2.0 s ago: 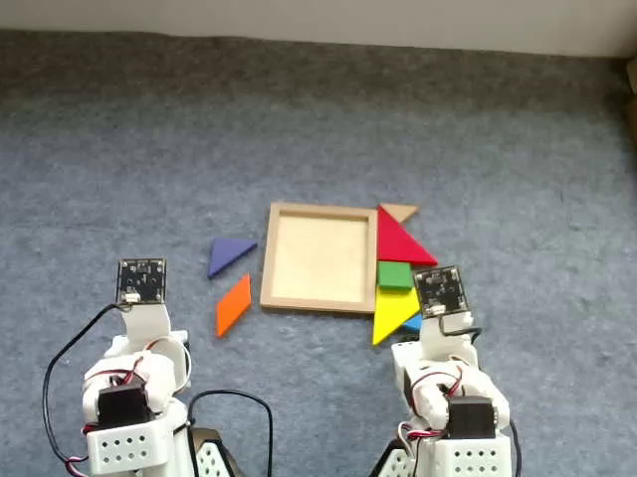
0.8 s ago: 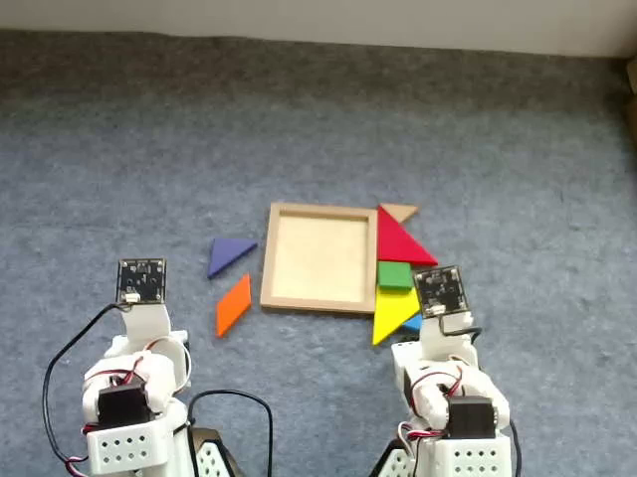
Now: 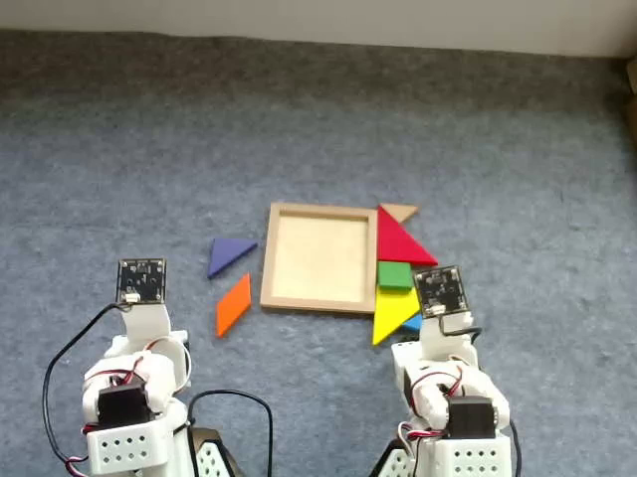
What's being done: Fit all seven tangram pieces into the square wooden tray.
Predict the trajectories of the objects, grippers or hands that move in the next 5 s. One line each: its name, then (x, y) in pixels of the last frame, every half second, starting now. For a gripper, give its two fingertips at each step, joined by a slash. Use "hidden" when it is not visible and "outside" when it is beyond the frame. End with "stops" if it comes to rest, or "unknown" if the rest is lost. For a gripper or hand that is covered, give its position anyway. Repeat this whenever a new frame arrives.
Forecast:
square wooden tray: (320, 257) (320, 257) (320, 257) (320, 257) (320, 257) (320, 257) (325, 256) (333, 256) (333, 256) (331, 256) (318, 256)
large red triangle: (399, 242) (399, 242) (399, 242) (399, 242) (399, 242) (399, 242) (404, 245) (411, 249) stops
right gripper: (412, 340)/(425, 338) (422, 319)/(437, 318) (432, 299)/(450, 298) (442, 278)/(462, 278) (400, 234)/(418, 231) (375, 241)/(392, 237) (375, 240)/(392, 237) (375, 236)/(392, 232) (338, 238)/(354, 231) (292, 246)/(307, 237) (275, 261)/(289, 250)

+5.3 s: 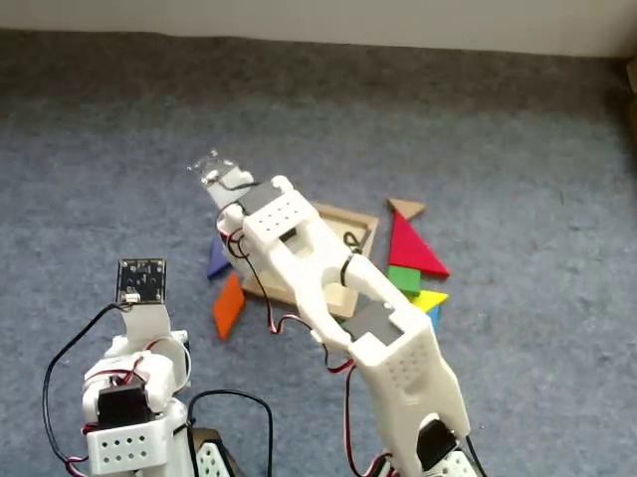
large red triangle: (411, 249) (411, 249) (411, 249) (411, 249) hidden (411, 249) (413, 253) (416, 256) (419, 260) (425, 261) (433, 262)
green square: (404, 280) (404, 280) hidden (404, 280) (404, 280) (404, 280) (411, 284) (415, 290) stops
right gripper: (265, 269)/(278, 258) (295, 252)/(309, 243) (356, 231)/(373, 224) (384, 254)/(401, 248) (386, 268)/(406, 260) (393, 258)/(422, 247) (392, 267)/(422, 255) (395, 268)/(423, 257) (395, 264)/(425, 254) (406, 250)/(439, 243) (421, 237)/(454, 235)

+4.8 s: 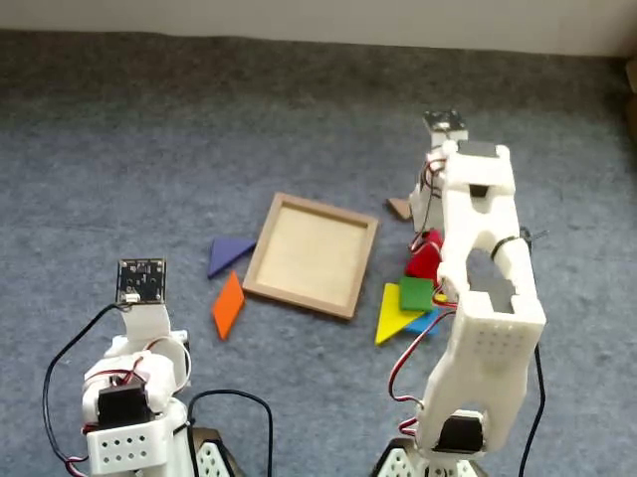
green square: (416, 294) (416, 294) (416, 294) (416, 294) (416, 294) (427, 302) stops
right gripper: (423, 236)/(456, 235) (418, 238)/(451, 236) (402, 242)/(435, 238) (401, 248)/(436, 243) (401, 276)/(435, 271) (409, 282)/(444, 276) (409, 282)/(445, 275) (406, 279)/(443, 271) (407, 276)/(445, 268) (410, 270)/(448, 262) (412, 262)/(451, 254)

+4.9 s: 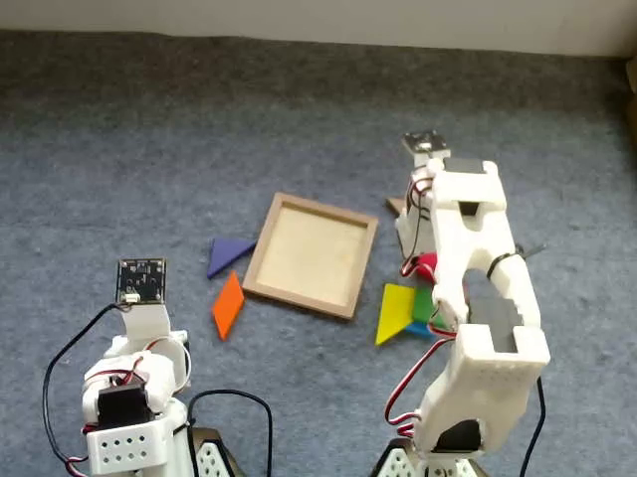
large red triangle: (435, 265) (435, 265) (435, 265) (439, 262) (447, 256) (455, 249) (428, 250) (377, 256) (352, 243) (347, 256) (345, 259)
right gripper: (412, 262)/(451, 254) (410, 265)/(449, 257) (404, 275)/(443, 266) (410, 270)/(444, 261) (417, 257)/(451, 250) (425, 245)/(457, 239) (396, 242)/(429, 239) (341, 247)/(377, 245) (317, 232)/(355, 233) (310, 245)/(348, 247) (307, 249)/(347, 251)

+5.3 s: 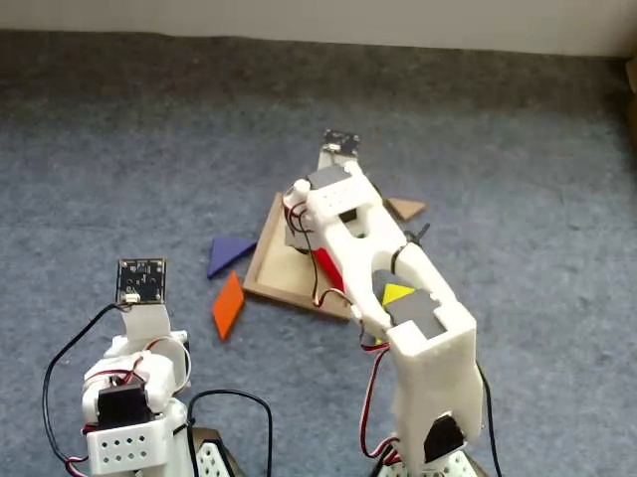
large red triangle: (343, 258) (351, 264) (351, 264) (352, 265) stops
green square: hidden hidden (430, 305) (430, 305) (430, 305) (430, 305) hidden hidden (429, 312) (426, 329) (426, 338)
small blue triangle: hidden hidden hidden hidden hidden hidden (426, 323) (426, 323) (420, 327) (407, 337) (402, 339)
right gripper: (305, 249)/(346, 250) (310, 254)/(362, 250) (312, 245)/(367, 235) (319, 239)/(368, 225) (348, 239)/(391, 231) (359, 233)/(402, 228) (379, 250)/(423, 246) (395, 284)/(436, 279) (406, 306)/(444, 301) (407, 310)/(445, 307) (409, 294)/(441, 295)

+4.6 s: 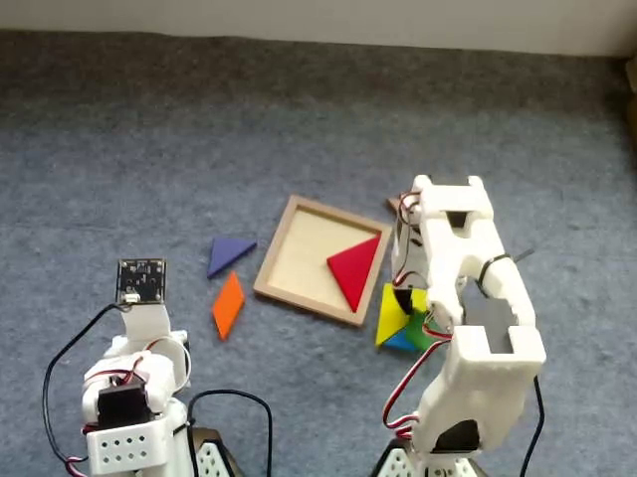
large yellow triangle: (400, 307) (400, 306) (400, 306) (400, 306) (396, 302) (396, 302) (395, 295) (395, 284) stops
small blue triangle: (404, 339) (402, 339) (402, 339) hidden (399, 335) (399, 333) (397, 324) stops
right gripper: (407, 311)/(445, 308) (409, 289)/(440, 291) (411, 332)/(445, 316) (411, 356)/(444, 334) (411, 354)/(444, 331) (416, 351)/(447, 329) (413, 343)/(449, 330) (413, 343)/(442, 332) (426, 333)/(452, 327) (390, 317)/(415, 309) (354, 302)/(379, 291)

